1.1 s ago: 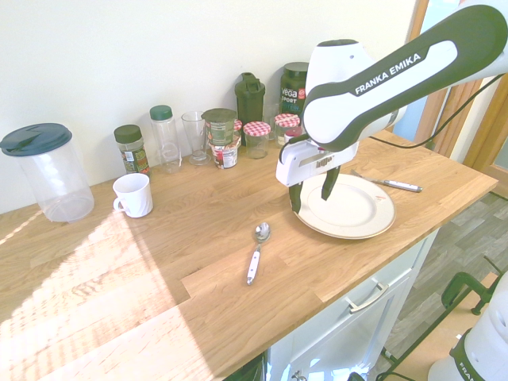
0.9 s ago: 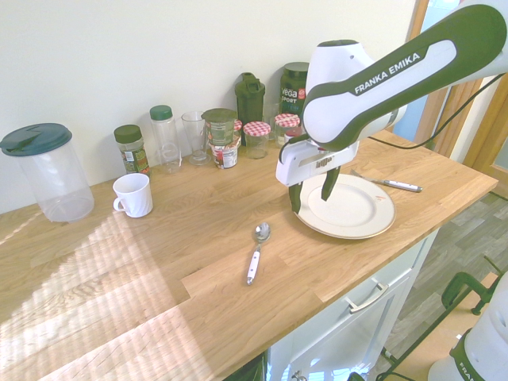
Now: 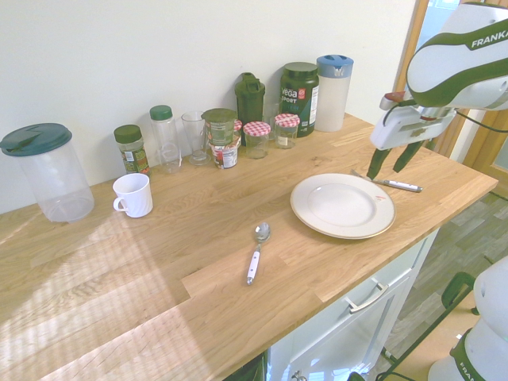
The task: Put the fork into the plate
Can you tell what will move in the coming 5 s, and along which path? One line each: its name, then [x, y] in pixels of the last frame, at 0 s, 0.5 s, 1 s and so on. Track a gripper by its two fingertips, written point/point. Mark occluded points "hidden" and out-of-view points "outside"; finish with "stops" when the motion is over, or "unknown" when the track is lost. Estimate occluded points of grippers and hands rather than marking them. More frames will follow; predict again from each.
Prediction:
fork with white handle: [387, 182] [387, 182] [387, 182] [387, 182] [387, 182] [387, 182] [388, 181] [389, 179] [390, 177] [390, 170] [374, 169]
robot gripper: [371, 178]/[396, 171] [390, 182]/[413, 174] [395, 182]/[415, 173] [397, 183]/[415, 174] [392, 187]/[409, 179] [390, 187]/[406, 180] [393, 187]/[403, 183] [395, 187]/[402, 183] [396, 185]/[403, 181] [396, 178]/[403, 175] [381, 177]/[387, 173]

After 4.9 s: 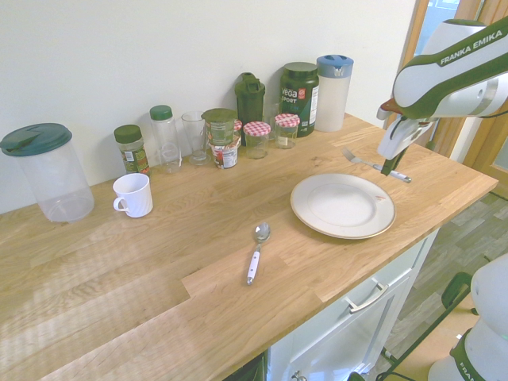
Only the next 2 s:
fork with white handle: [377, 167] [352, 182] [344, 189] [340, 197] [340, 197]
robot gripper: [384, 175]/[390, 171] [360, 189]/[367, 185] [353, 196]/[358, 192] [348, 206]/[355, 201] [348, 206]/[355, 201]

